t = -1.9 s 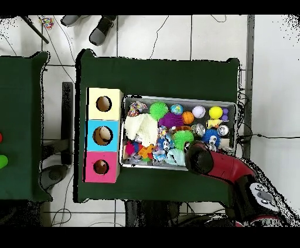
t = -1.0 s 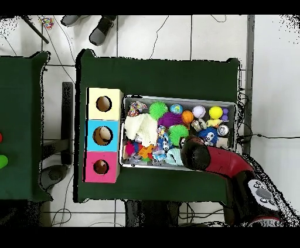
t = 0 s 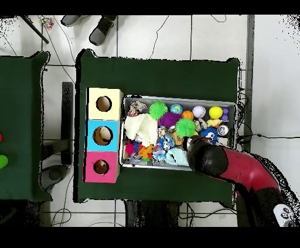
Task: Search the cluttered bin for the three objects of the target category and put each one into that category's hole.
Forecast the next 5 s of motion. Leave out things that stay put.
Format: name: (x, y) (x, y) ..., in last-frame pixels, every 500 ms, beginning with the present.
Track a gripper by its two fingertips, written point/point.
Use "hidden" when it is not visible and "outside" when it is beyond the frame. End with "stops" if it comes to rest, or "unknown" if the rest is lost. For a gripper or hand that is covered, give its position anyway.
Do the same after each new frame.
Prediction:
silver-topped soda can: hidden hidden (206, 154) (209, 156) (209, 157) (210, 158) (212, 160) (212, 160) (212, 160) (211, 159) (210, 159)
gripper: (191, 139)/(201, 139) (194, 146)/(203, 146) (192, 151)/(200, 150) (194, 148)/(202, 147) (194, 148)/(202, 147) (194, 149)/(203, 147) (201, 149)/(203, 149) (201, 149)/(203, 149) (201, 149)/(203, 149) (201, 155)/(201, 155) (198, 168)/(198, 168)

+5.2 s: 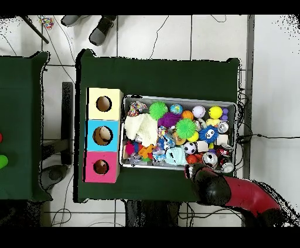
gripper: (195, 164)/(195, 164) (190, 159)/(190, 159) (186, 157)/(186, 157) (182, 162)/(190, 161) (180, 165)/(189, 163) (182, 163)/(190, 162) (184, 163)/(192, 163) (185, 164)/(193, 163) (187, 164)/(195, 163) (186, 161)/(196, 159) (188, 161)/(198, 159)

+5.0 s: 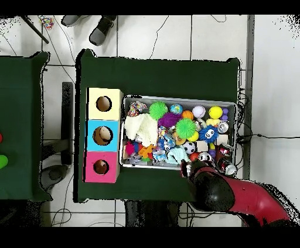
gripper: (188, 161)/(198, 159) (193, 166)/(202, 166) (190, 172)/(198, 171) (190, 172)/(199, 171) (193, 168)/(201, 168) (194, 160)/(202, 159) (194, 152)/(201, 151) (196, 142)/(204, 140) (200, 139)/(207, 137) (198, 142)/(206, 140) (195, 149)/(203, 146)

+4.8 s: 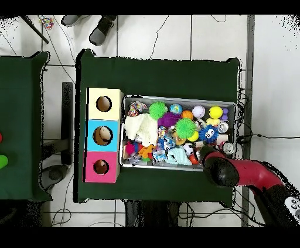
silver-topped soda can: hidden (205, 158) (207, 158) (207, 158) (207, 158) (207, 158) (207, 157) (207, 156) (208, 154) (208, 151) (208, 148)
dark red soda can: (226, 149) (226, 149) (226, 149) (226, 149) (226, 149) (226, 148) (226, 147) (226, 147) (227, 147) (227, 143) (227, 143)
gripper: (196, 145)/(204, 142) (196, 154)/(204, 152) (201, 158)/(210, 157) (203, 159)/(213, 157) (191, 164)/(200, 161) (185, 163)/(193, 160) (182, 163)/(189, 160) (181, 162)/(188, 160) (181, 162)/(188, 160) (183, 162)/(190, 160) (192, 161)/(200, 159)

